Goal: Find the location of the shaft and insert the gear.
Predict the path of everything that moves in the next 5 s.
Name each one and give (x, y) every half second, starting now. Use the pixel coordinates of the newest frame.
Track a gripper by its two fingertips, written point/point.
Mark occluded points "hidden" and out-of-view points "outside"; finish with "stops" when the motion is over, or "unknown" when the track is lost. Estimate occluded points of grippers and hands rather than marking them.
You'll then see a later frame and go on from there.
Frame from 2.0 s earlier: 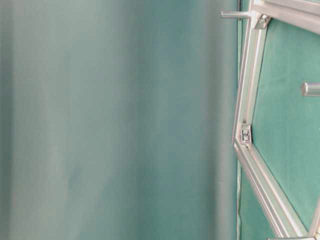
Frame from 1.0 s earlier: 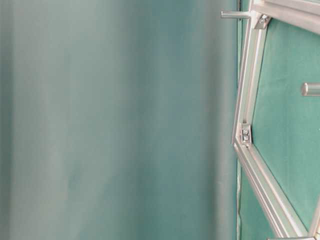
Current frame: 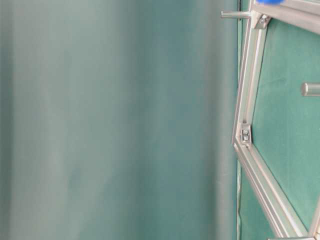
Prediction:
large blue plastic gear: (276, 0) (280, 17) (286, 33) (293, 45) (300, 58) (306, 74) (311, 90) (301, 99) (286, 107) (286, 73) (292, 72)
black robot gripper: outside outside (287, 20)/(258, 40) (302, 35)/(270, 53) (313, 53)/(278, 67) (316, 72)/(282, 84) (319, 91)/(285, 101) (307, 105)/(276, 110) (291, 118)/(262, 118) (289, 72)/(261, 76) (300, 68)/(266, 75)

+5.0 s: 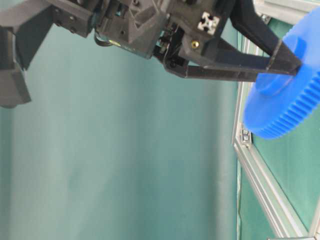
large blue plastic gear: (292, 72) (294, 78) (297, 85) (299, 88) (300, 87) (300, 86) (310, 79) (318, 75) (319, 78) (319, 81) (319, 83)
black robot gripper: (300, 67)/(266, 75) (302, 78)/(269, 84) (305, 88)/(271, 94) (306, 93)/(273, 98) (306, 93)/(274, 98) (305, 92)/(274, 97) (314, 86)/(284, 90) (319, 82)/(294, 86) (319, 85)/(301, 89) (319, 87)/(307, 91) (319, 86)/(301, 90)

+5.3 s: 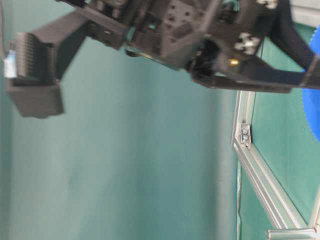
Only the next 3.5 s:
black robot gripper: (319, 85)/(292, 88) (259, 80)/(231, 86) (218, 65)/(200, 74) (197, 41)/(186, 56) (173, 1)/(162, 22) (163, 0)/(152, 1) outside outside

